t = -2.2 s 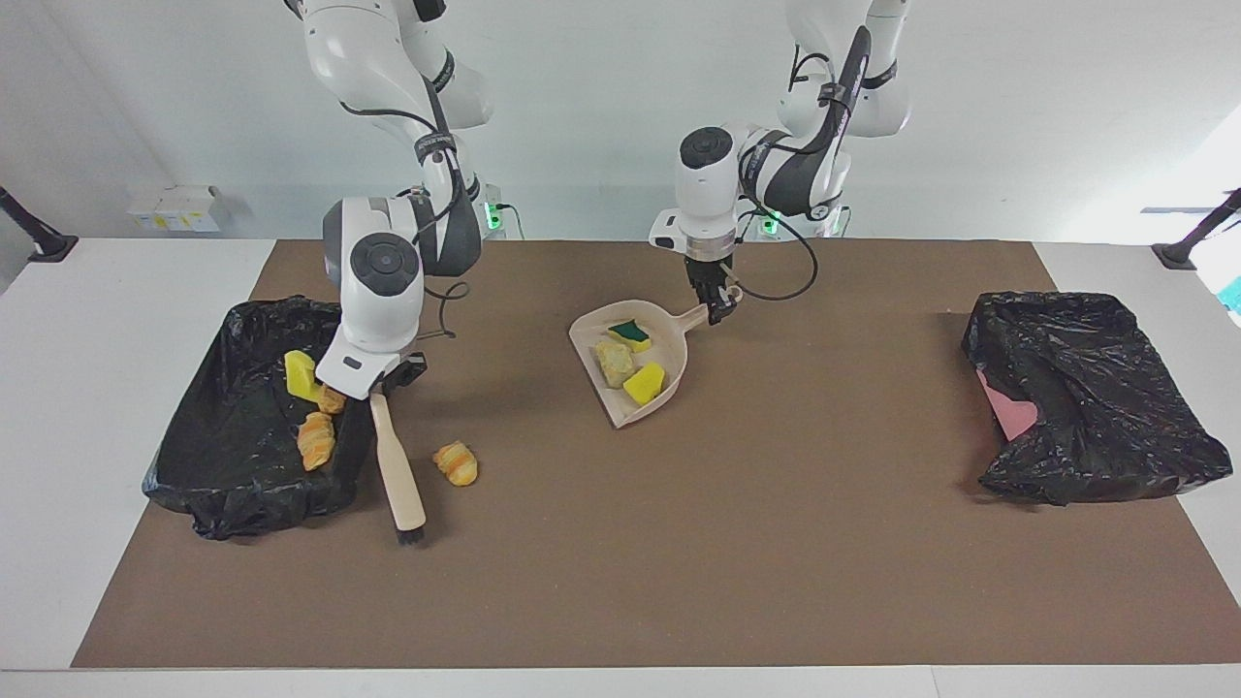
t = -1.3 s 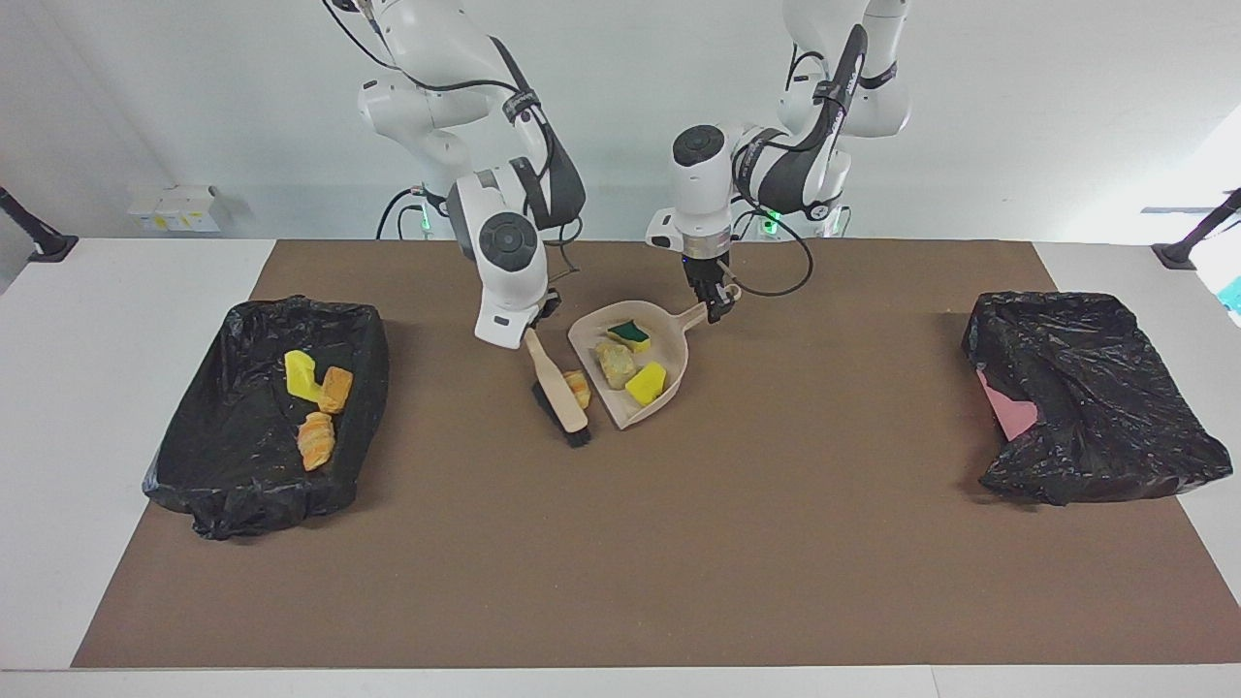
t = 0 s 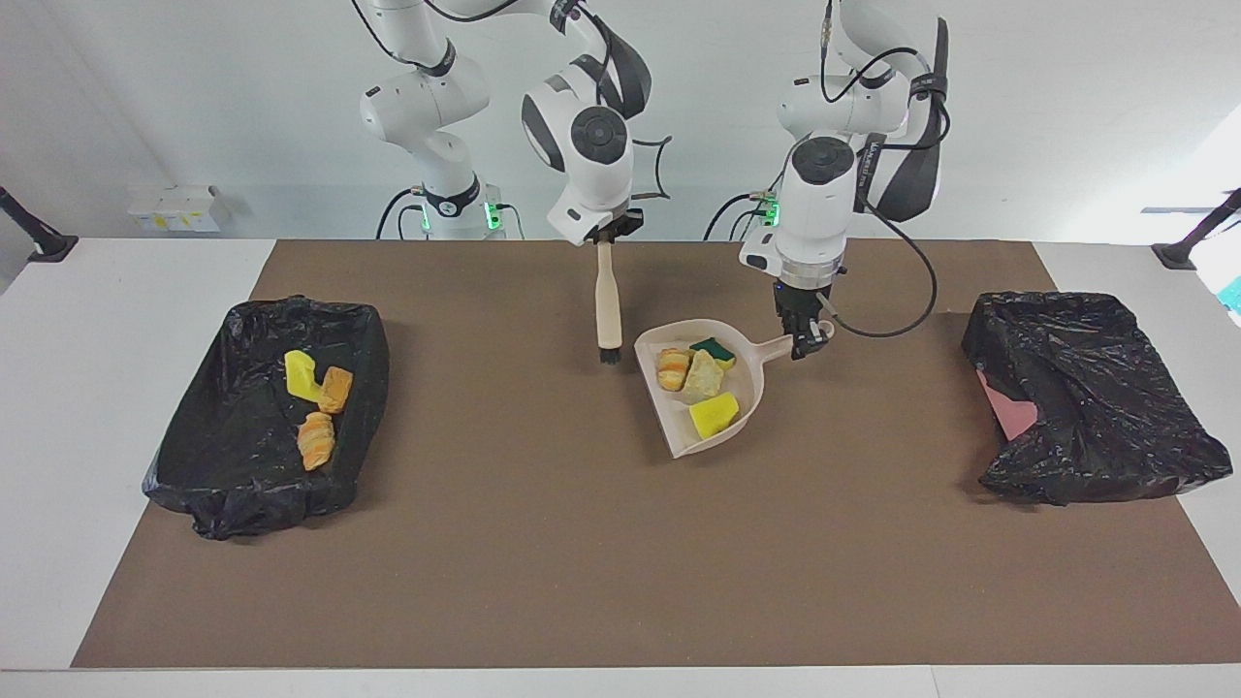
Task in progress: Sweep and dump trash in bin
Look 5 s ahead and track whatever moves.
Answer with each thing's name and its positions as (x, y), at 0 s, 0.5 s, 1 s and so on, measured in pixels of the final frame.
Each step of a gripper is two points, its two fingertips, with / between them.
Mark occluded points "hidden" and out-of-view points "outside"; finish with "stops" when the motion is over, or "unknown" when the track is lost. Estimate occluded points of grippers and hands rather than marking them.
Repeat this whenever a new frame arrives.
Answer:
beige hand brush: (607, 301) (628, 266) (635, 267) (637, 272) (634, 285) (630, 295) stops
beige dustpan: (704, 382) (786, 374) (870, 361) (988, 353) (1058, 349) (1131, 345) (1193, 341) (1189, 337) (1115, 340) (970, 353) (868, 372)
small orange croissant: (673, 368) (750, 355) (830, 337) (945, 331) (1011, 330) (1061, 346) (1090, 373) stops
pale bread chunk: (704, 374) (782, 368) (864, 355) (985, 347) (1056, 342) (1065, 347) (1041, 357) stops
green and yellow sponge piece: (714, 353) (796, 345) (876, 334) (990, 322) (1056, 315) (1121, 314) (1140, 336) (1075, 376) (1063, 384) stops
yellow sponge piece: (714, 413) (792, 413) (874, 401) (1003, 391) (1079, 384) (1143, 381) (1170, 394) (1136, 415) stops
robot's left gripper: (793, 345)/(801, 359) (887, 349)/(895, 365) (989, 342)/(998, 359) (1095, 318)/(1108, 334) (1193, 293)/(1210, 308) outside outside outside (1236, 259)/outside (1067, 278)/(1080, 295) (925, 301)/(940, 314)
robot's right gripper: (599, 237)/(612, 236) (617, 211)/(630, 211) (629, 217)/(641, 217) (628, 218)/(640, 217) (623, 246)/(649, 245) (573, 284)/(623, 284) (445, 345)/(500, 352) (367, 273)/(431, 284) (322, 231)/(390, 240) (296, 214)/(366, 223) (299, 204)/(369, 213)

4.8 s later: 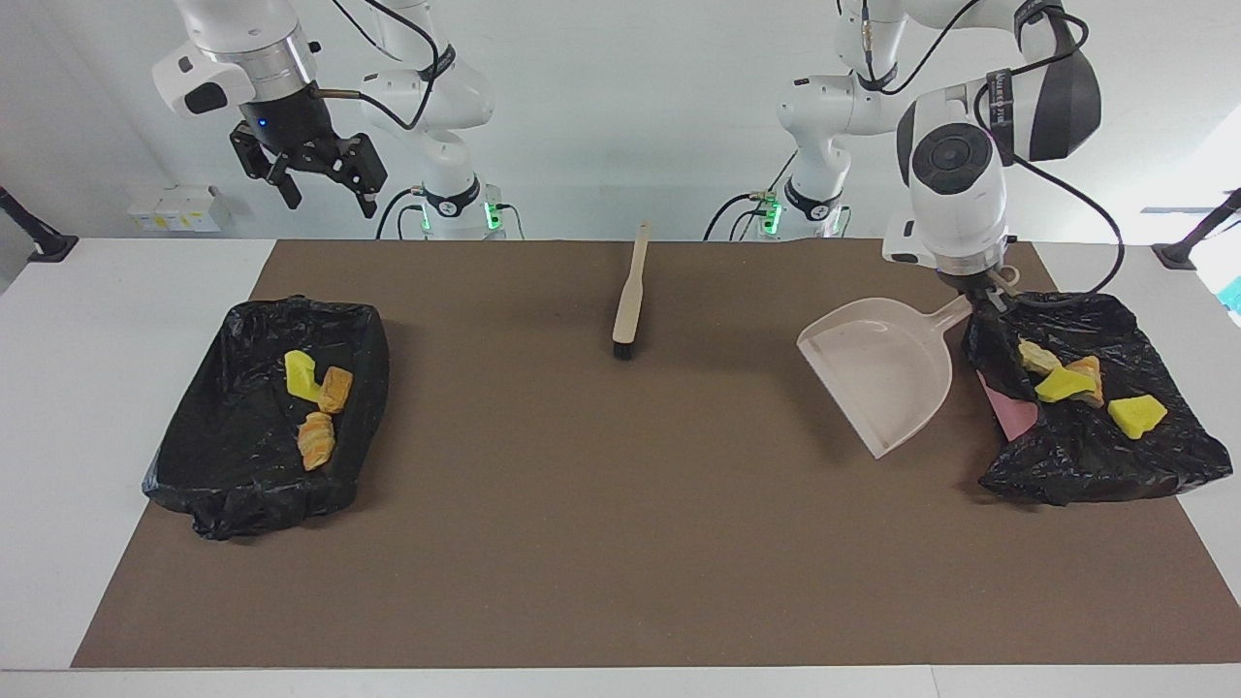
beige dustpan: (882, 368) (834, 380) (703, 408) (657, 426) (643, 434) stops
robot's left gripper: (965, 298)/(979, 312) (837, 302)/(854, 312) (731, 327)/(748, 333) (676, 342)/(694, 346) (636, 361)/(653, 363) (630, 366)/(682, 370) (699, 392)/(756, 392) (813, 400)/(878, 406) (905, 376)/(974, 381) (959, 301)/(1029, 300) (963, 242)/(1031, 241)

